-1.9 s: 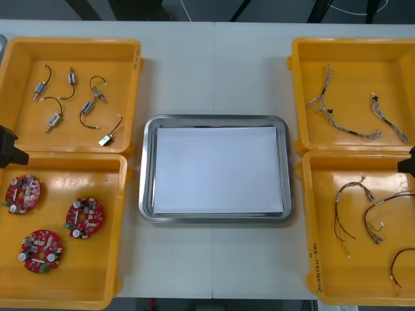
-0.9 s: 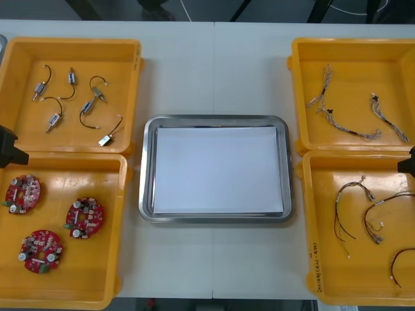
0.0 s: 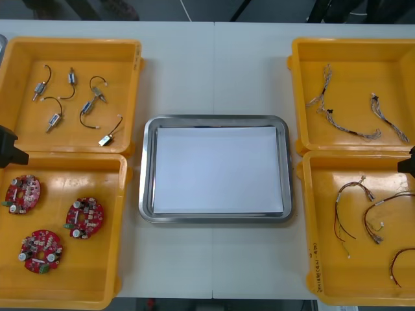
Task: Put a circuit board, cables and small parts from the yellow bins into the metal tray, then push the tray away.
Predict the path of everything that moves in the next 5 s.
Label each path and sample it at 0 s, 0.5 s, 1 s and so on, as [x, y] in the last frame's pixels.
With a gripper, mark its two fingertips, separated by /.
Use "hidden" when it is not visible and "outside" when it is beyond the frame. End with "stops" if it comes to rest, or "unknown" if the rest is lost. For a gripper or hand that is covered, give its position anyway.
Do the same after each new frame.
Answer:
robot's left gripper: [26, 162]/[1, 164] [26, 162]/[1, 164] [26, 162]/[1, 164] [26, 162]/[1, 164] [26, 165]/[2, 168] [26, 170]/[1, 173] [26, 170]/[3, 174] [16, 181]/outside [21, 191]/[3, 191] [27, 200]/[10, 197] [27, 206]/[10, 202]
robot's right gripper: [399, 169]/outside [399, 169]/outside [399, 169]/outside [399, 169]/outside [401, 169]/outside [407, 176]/outside [413, 187]/outside outside outside outside outside

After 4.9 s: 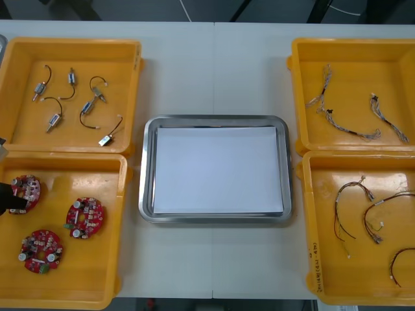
round red circuit board: [23, 194] [23, 194] [23, 193] [23, 192] [23, 190] [23, 188] [22, 177] [25, 164] [47, 148] [95, 142] [141, 152]
robot's left gripper: [27, 204]/[10, 201] [28, 212]/[12, 209] [31, 213]/[14, 210] [31, 210]/[15, 207] [26, 209]/[22, 208] [23, 209]/[19, 208] [16, 194]/[11, 193] [13, 183]/[9, 181] [34, 165]/[29, 162] [87, 157]/[82, 155] [149, 166]/[144, 164]
robot's right gripper: outside outside outside outside [409, 238]/outside [400, 236]/[412, 258] [399, 235]/[410, 256] [400, 237]/[410, 259] [405, 242]/[414, 264] [406, 241]/[414, 263] [411, 246]/[412, 250]

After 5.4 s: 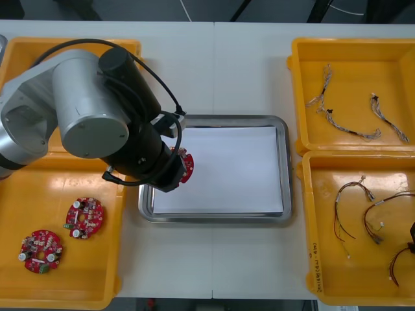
round red circuit board: [173, 167] [177, 183] [179, 187] stops
red, black and yellow cable: [409, 262] [414, 266] [414, 259] [414, 174] [412, 170] [411, 159] [399, 170] [381, 166] [348, 163] [311, 159] [277, 162]
robot's left gripper: [171, 183]/[166, 181] [176, 199]/[171, 197] [178, 202]/[173, 199] [185, 206]/[167, 197] [174, 199]/[155, 189] [152, 160]/[130, 153] [128, 126]/[104, 124] [98, 107]/[77, 104] [74, 98]/[52, 97] [68, 86]/[46, 85] [59, 86]/[39, 81]
robot's right gripper: [411, 247]/[411, 247] outside outside outside outside outside [410, 178]/[410, 178] [396, 174]/[396, 173] [360, 163]/[360, 163] [322, 158]/[322, 158] [278, 161]/[278, 161]

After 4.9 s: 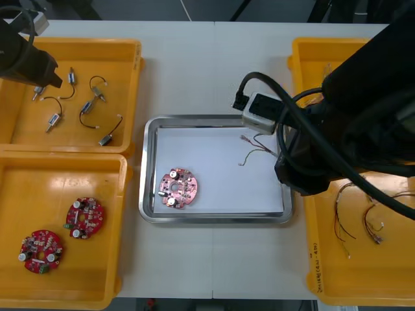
red, black and yellow cable: [278, 160] [275, 170] [250, 166] [243, 176] [238, 187] stops
small silver solenoid with black wire: [41, 85] [41, 85] [41, 85] [41, 85] [41, 85] [42, 85] [43, 85] [45, 85] [47, 83] [51, 80] [57, 77]
robot's left gripper: [60, 86]/[40, 82] [54, 81]/[34, 79] [50, 75]/[29, 71] [59, 80]/[39, 77] [54, 86]/[35, 83] [52, 91]/[33, 88] [56, 91]/[37, 88] [52, 90]/[47, 89] [56, 92]/[51, 92] [52, 86]/[46, 85] [46, 74]/[41, 72]
robot's right gripper: [284, 161]/[284, 160] [272, 171]/[272, 170] [248, 165]/[248, 165] [246, 173]/[246, 173] [239, 187]/[239, 187] [242, 200]/[242, 196] [246, 203]/[245, 182] [267, 183]/[269, 161] [264, 156]/[269, 133] [309, 114]/[320, 92] [361, 82]/[381, 65]

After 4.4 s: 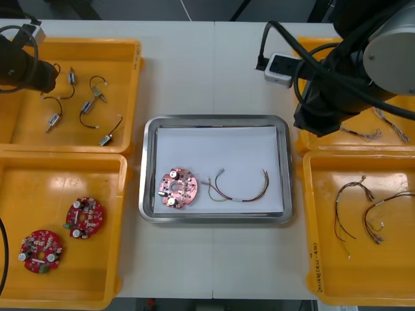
small silver solenoid with black wire: [49, 81] [55, 78] [62, 75] [90, 85] hidden hidden hidden hidden hidden hidden [157, 140]
robot's left gripper: [54, 87]/[49, 86] [46, 76]/[41, 74] [61, 76]/[55, 75] [94, 85]/[87, 84] [138, 113]/[132, 111] [160, 131]/[155, 129] [164, 133]/[158, 131] [164, 142]/[159, 140] [168, 147]/[156, 142] [174, 146]/[155, 141] [174, 138]/[154, 133]
robot's right gripper: [299, 123]/[308, 101] [351, 86]/[369, 68] [388, 81]/[411, 69] [410, 88]/outside outside outside outside [409, 110]/outside [394, 118]/[413, 112] [383, 125]/[401, 120] [382, 126]/[400, 121]

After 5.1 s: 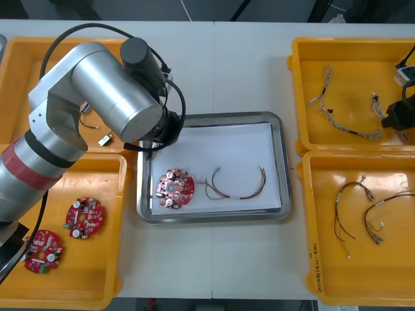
grey-white twisted cable: [388, 119] [388, 119] [388, 119] [388, 117] [394, 108] [409, 91] [405, 67] [364, 80] [316, 102] [267, 124] [253, 134]
robot's left gripper: [171, 135]/[151, 130] [152, 120]/[130, 118] [130, 96]/[107, 96] [95, 89]/[73, 84] [67, 101]/[48, 92] [63, 103]/[44, 97] [63, 112]/[45, 106] [67, 122]/[51, 114] [70, 119]/[54, 110] [69, 123]/[54, 114] [67, 127]/[55, 120]
robot's right gripper: [382, 125]/[400, 121] [381, 130]/[399, 125] [387, 129]/[391, 128] [387, 125]/[387, 125] [391, 117]/[391, 117] outside outside [365, 76]/[366, 76] [302, 86]/[302, 86] [274, 122]/[274, 122] [249, 133]/[249, 133]

